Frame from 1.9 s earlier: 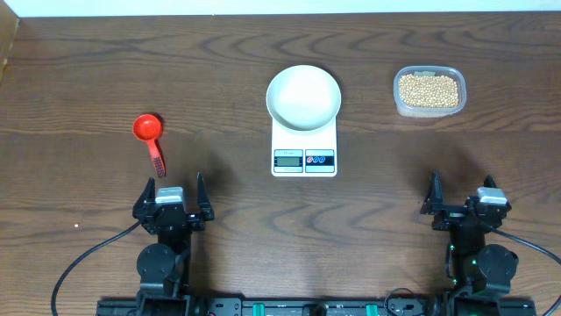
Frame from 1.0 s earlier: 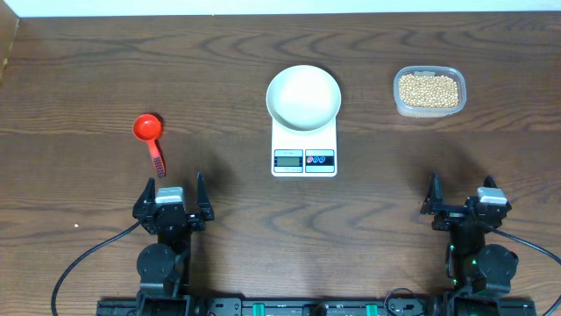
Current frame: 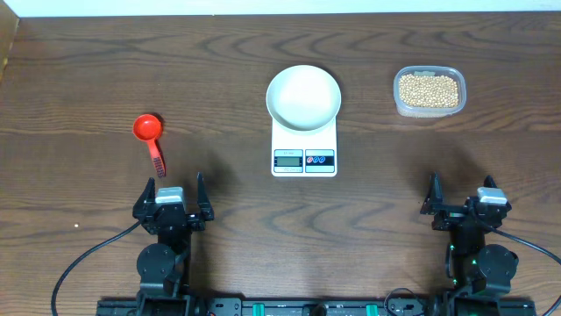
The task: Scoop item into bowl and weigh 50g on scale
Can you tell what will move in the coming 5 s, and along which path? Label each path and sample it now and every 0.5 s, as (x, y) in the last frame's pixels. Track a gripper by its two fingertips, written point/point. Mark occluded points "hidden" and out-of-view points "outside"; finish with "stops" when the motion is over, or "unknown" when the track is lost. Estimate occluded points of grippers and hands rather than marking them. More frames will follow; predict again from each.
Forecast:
robot's left gripper: (154, 179)/(198, 177) (154, 179)/(198, 177) (154, 179)/(198, 177) (154, 179)/(198, 177) (154, 179)/(198, 177) (152, 176)/(197, 174) (153, 155)/(200, 158) (160, 107)/(207, 114) (150, 93)/(190, 92) (134, 103)/(168, 98) (122, 130)/(147, 122)

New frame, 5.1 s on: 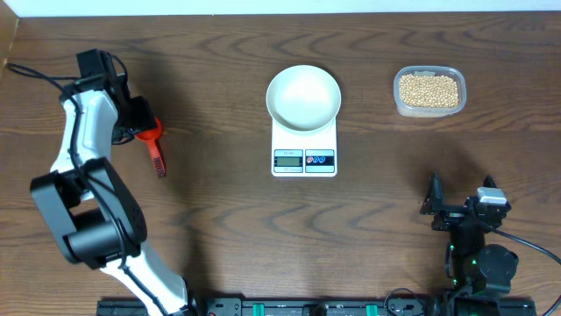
red measuring scoop: (150, 140) (150, 140) (151, 140) (152, 140) (153, 139) (187, 120) (221, 101) (240, 90) (247, 78) (260, 67) (271, 71)
robot's left gripper: (125, 131)/(148, 123) (128, 138)/(145, 132) (132, 131)/(143, 127) (139, 135)/(146, 133) (143, 133)/(144, 133) (136, 90)/(136, 88) (208, 95)/(208, 93) (233, 98)/(233, 97) (235, 90)/(234, 88) (256, 76)/(256, 74) (261, 82)/(261, 81)
robot's right gripper: (435, 175)/(484, 178) (435, 175)/(484, 178) (435, 175)/(484, 178) (435, 175)/(484, 178) (435, 175)/(484, 178) (435, 175)/(484, 178) (441, 175)/(491, 179) (421, 173)/(472, 161) (406, 140)/(448, 113) (362, 80)/(375, 52) (311, 86)/(321, 70)

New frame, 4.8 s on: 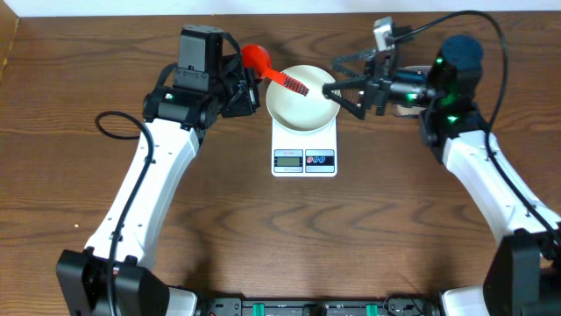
red measuring scoop: (269, 68) (273, 77) (278, 81) (284, 83) (287, 84) (297, 78) (341, 56) (399, 52) (432, 63) (439, 67) (440, 69)
robot's left gripper: (260, 78)/(260, 76) (263, 91)/(263, 89) (267, 92)/(267, 90) (275, 94)/(275, 92) (279, 95)/(278, 94) (281, 115)/(276, 74) (268, 112)/(276, 72) (245, 90)/(276, 75) (263, 107)/(297, 111) (296, 149)/(297, 149) (309, 161)/(310, 162)
robot's right gripper: (323, 88)/(331, 65) (299, 85)/(311, 78) (286, 92)/(297, 89) (289, 91)/(295, 90) (290, 91)/(293, 91) (293, 91)/(293, 91) (350, 58)/(350, 58) (406, 56)/(406, 56) (442, 71)/(442, 71) (443, 73)/(443, 73) (444, 76)/(444, 76)

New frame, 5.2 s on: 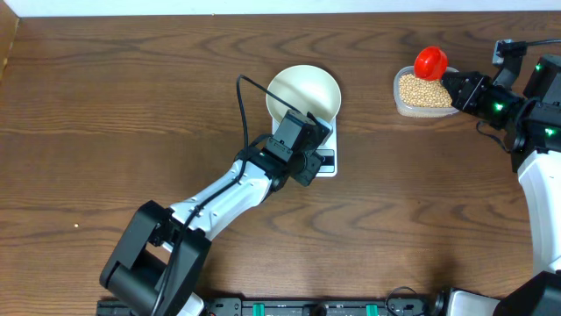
red measuring scoop: (441, 70) (442, 71) (442, 72) (442, 72) (443, 71) (454, 67) (461, 69) (460, 74) (459, 77) stops
robot's left gripper: (312, 156)/(313, 157) (312, 156)/(313, 157) (313, 156)/(313, 157) (311, 157)/(312, 158) (309, 145)/(310, 146) (296, 143)/(297, 144) (305, 158)/(306, 158) (309, 156)/(310, 157) (312, 158)/(313, 159) (312, 154)/(313, 154) (310, 159)/(311, 160)
robot's right gripper: (445, 77)/(445, 77) (445, 77)/(445, 77) (445, 78)/(445, 78) (445, 78)/(445, 78) (445, 78)/(445, 78) (457, 71)/(457, 71) (462, 74)/(462, 74) (460, 79)/(460, 79) (459, 81)/(459, 81) stops

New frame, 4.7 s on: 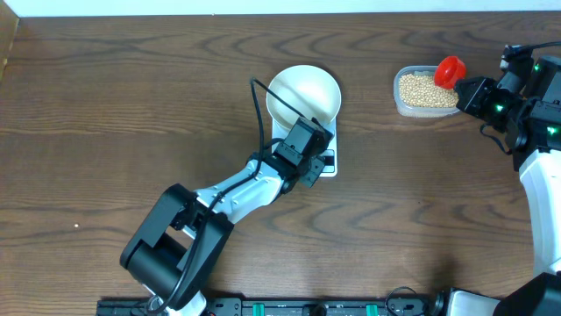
robot's left gripper: (309, 159)/(310, 159) (311, 157)/(312, 157) (312, 155)/(313, 156) (312, 155)/(313, 156) (313, 143)/(314, 144) (310, 153)/(311, 153) (310, 154)/(311, 155) (310, 155)/(311, 155) (311, 151)/(312, 152) (308, 142)/(309, 142) (266, 149)/(267, 150)

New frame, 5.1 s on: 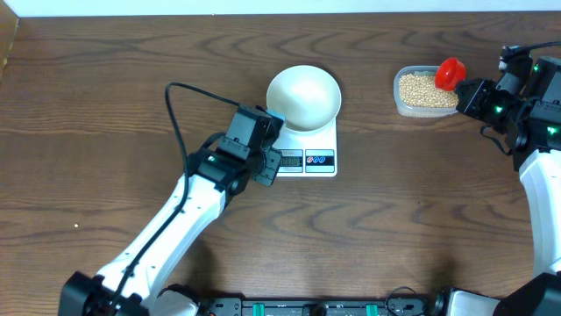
robot's left gripper: (266, 153)/(268, 154) (264, 157)/(269, 159) (253, 152)/(281, 165) (248, 148)/(285, 165) (240, 158)/(280, 172) (246, 169)/(284, 187) (247, 161)/(286, 179) (236, 156)/(276, 174) stops

